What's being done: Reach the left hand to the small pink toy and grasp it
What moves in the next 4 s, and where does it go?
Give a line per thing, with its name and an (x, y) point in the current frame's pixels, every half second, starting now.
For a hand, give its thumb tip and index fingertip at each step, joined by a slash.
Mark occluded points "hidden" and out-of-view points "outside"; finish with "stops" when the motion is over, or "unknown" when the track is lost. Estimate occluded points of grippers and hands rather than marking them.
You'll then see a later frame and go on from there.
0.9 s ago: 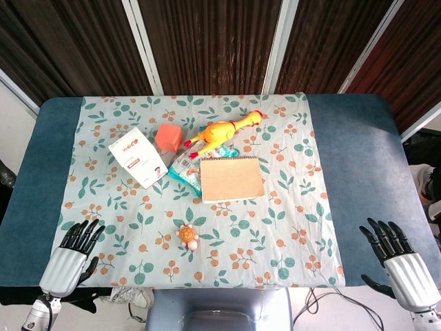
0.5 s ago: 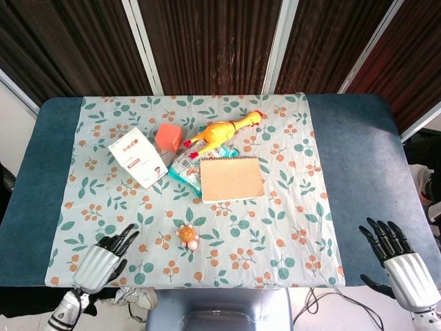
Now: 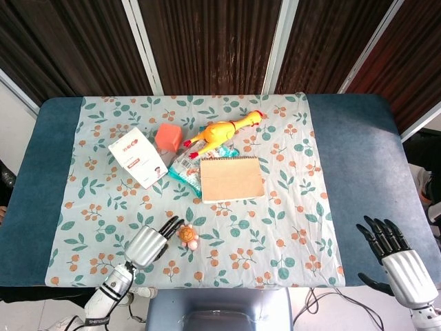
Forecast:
left robot hand: (167, 246)/(183, 221) (186, 247)/(198, 230) (184, 243)/(194, 230) (186, 237)/(194, 225) (184, 241)/(195, 227) (183, 241)/(191, 229) (186, 239)/(192, 227) (183, 241)/(193, 227) (172, 247)/(189, 225)
right robot hand: (358, 274)/(357, 225) (362, 275)/(361, 226) (364, 275)/(365, 225) stops

